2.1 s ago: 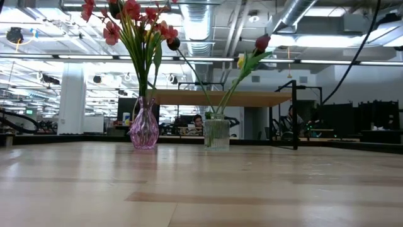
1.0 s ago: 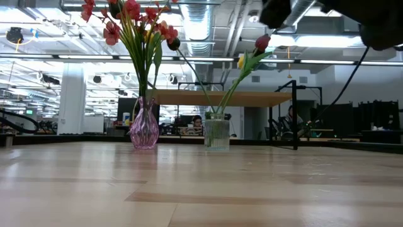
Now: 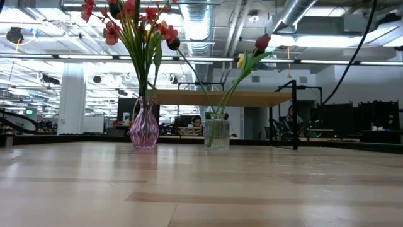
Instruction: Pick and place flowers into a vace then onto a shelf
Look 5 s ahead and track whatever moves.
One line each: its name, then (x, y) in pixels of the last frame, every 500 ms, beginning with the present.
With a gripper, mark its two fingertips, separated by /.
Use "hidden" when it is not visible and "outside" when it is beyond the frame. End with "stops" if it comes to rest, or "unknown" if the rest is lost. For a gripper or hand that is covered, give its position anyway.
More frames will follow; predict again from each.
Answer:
red artificial flower bunch: (137, 5) (145, 6) (152, 8) (150, 7) (151, 7) (152, 8) (163, 7) hidden (260, 5) (257, 7) (251, 10)

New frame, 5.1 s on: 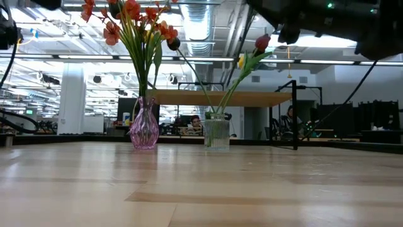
red artificial flower bunch: (250, 10) (232, 9) (232, 13) (230, 22) (230, 22) (249, 15) (281, 6) (314, 7) (292, 16) (255, 27) (232, 36)
robot's right gripper: outside (227, 6)/(227, 6) (225, 15)/(225, 15) (224, 26)/(224, 26) (223, 29)/(223, 29) (230, 21)/(230, 21) (262, 6)/(262, 6) outside (257, 15)/(257, 15) (226, 32)/(226, 32) (226, 37)/(226, 37)

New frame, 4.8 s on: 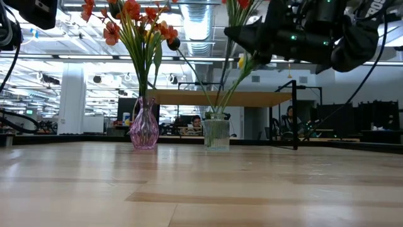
red artificial flower bunch: (232, 33) (232, 39) (232, 40) (232, 40) (232, 41) (231, 46) (224, 52) (215, 54) stops
robot's right gripper: (226, 31)/(226, 32) (226, 40)/(226, 40) (226, 40)/(226, 40) (226, 41)/(226, 41) (225, 44)/(226, 44) (225, 44)/(225, 45) (214, 52)/(216, 57) (221, 52)/(223, 58) (238, 53)/(236, 61) (262, 48)/(255, 61) (244, 78)/(244, 89)

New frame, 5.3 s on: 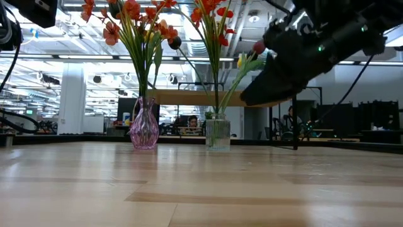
robot's right gripper: (242, 97)/(246, 103) (234, 116)/(251, 117) (238, 124)/(253, 116) (223, 121)/(234, 119) (222, 109)/(235, 107) (218, 99)/(231, 100) (222, 99)/(235, 101) (250, 92)/(258, 98) (229, 91)/(239, 95) (246, 83)/(252, 89) (229, 94)/(236, 97)

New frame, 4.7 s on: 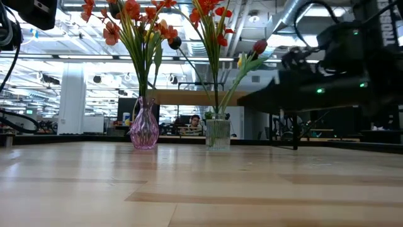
robot's right gripper: (239, 101)/(245, 104) (231, 89)/(238, 93) (223, 90)/(231, 93) (223, 98)/(232, 102) (218, 108)/(229, 109) (218, 110)/(230, 112) (216, 113)/(227, 115) (212, 114)/(224, 115) stops

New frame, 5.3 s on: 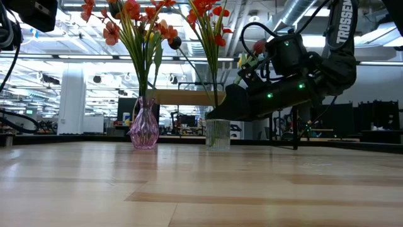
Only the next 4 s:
red artificial flower bunch: (211, 54) (211, 54) (212, 54) (208, 55) (205, 56) (204, 56) stops

